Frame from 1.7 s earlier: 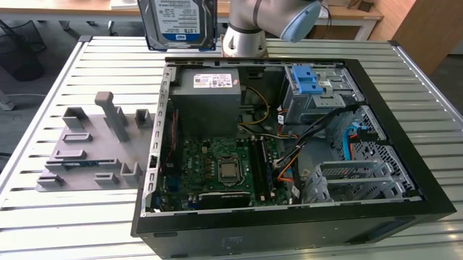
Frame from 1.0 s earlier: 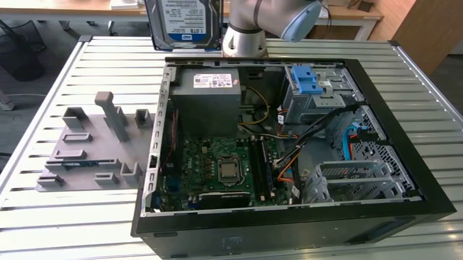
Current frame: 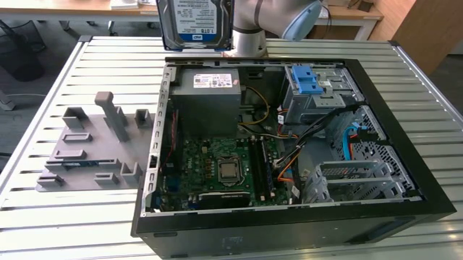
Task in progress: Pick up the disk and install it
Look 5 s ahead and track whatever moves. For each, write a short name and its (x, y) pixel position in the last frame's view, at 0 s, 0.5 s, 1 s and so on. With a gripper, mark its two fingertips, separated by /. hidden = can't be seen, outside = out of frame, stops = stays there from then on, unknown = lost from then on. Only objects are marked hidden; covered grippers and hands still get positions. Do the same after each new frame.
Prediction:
hard disk in blue caddy: (195, 7) (201, 7) (208, 7) (213, 7) (218, 7) (224, 7) (229, 7) (235, 7) (241, 7) (246, 7) (251, 8)

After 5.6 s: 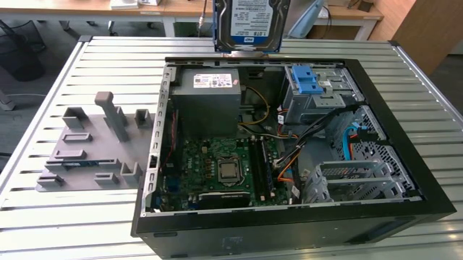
hard disk in blue caddy: (252, 9) (254, 11) (257, 13) (260, 15) (264, 17) (267, 19) (271, 21) (275, 22) (279, 23) (280, 24) (281, 26)
gripper: outside outside outside outside outside outside outside outside outside outside outside/(258, 1)

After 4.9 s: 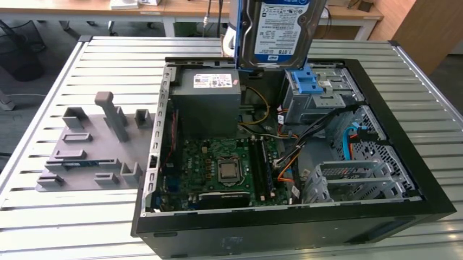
hard disk in blue caddy: (281, 26) (282, 27) (282, 28) (282, 28) (282, 28) (282, 29) (283, 30) (284, 35) (286, 41) (288, 48) (290, 52)
gripper: outside/(258, 1) outside/(258, 4) outside/(258, 5) outside/(258, 5) outside/(258, 5) outside/(258, 6) outside/(259, 7) (257, 1)/(260, 11) (258, 8)/(261, 19) (259, 16)/(262, 29) (261, 21)/(264, 33)

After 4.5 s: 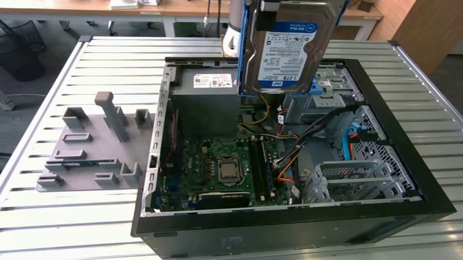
hard disk in blue caddy: (288, 48) (290, 52) (293, 55) (295, 60) (298, 65) (301, 71) (304, 76) (307, 82) (311, 87) (315, 92) (319, 96)
gripper: (259, 16)/(262, 29) (261, 21)/(264, 33) (265, 23)/(268, 36) (266, 30)/(270, 43) (268, 39)/(271, 52) (270, 45)/(273, 59) (278, 48)/(283, 62) (281, 52)/(285, 66) (283, 63)/(287, 79) (286, 70)/(291, 86) (294, 73)/(299, 89)

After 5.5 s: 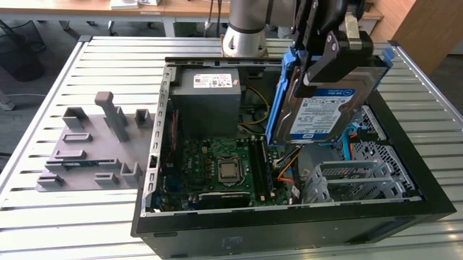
hard disk in blue caddy: (323, 101) (325, 106) (326, 108) (326, 108) (329, 112) (335, 114) (339, 118) (343, 121) (346, 122) (351, 125) (355, 128)
gripper: (296, 77)/(301, 93) (298, 86)/(303, 102) (298, 86)/(304, 102) (298, 86)/(304, 102) (299, 89)/(305, 106) (305, 92)/(311, 109) (313, 95)/(319, 112) (316, 100)/(323, 117) (319, 100)/(326, 117) (325, 103)/(332, 120) (329, 107)/(337, 124)

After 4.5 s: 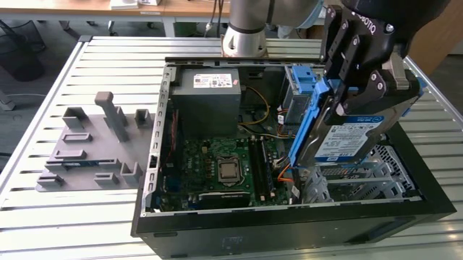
hard disk in blue caddy: (351, 125) (355, 128) (359, 129) (362, 129) (365, 129) (372, 129) (378, 130) (382, 131) (385, 133) (387, 134) (387, 136)
gripper: (325, 103)/(332, 120) (329, 107)/(337, 124) (331, 108)/(339, 125) (333, 108)/(341, 125) (339, 108)/(347, 125) (346, 108)/(354, 125) (353, 109)/(362, 125) (358, 110)/(367, 127) (362, 112)/(371, 128) (365, 113)/(374, 130) (364, 115)/(373, 132)

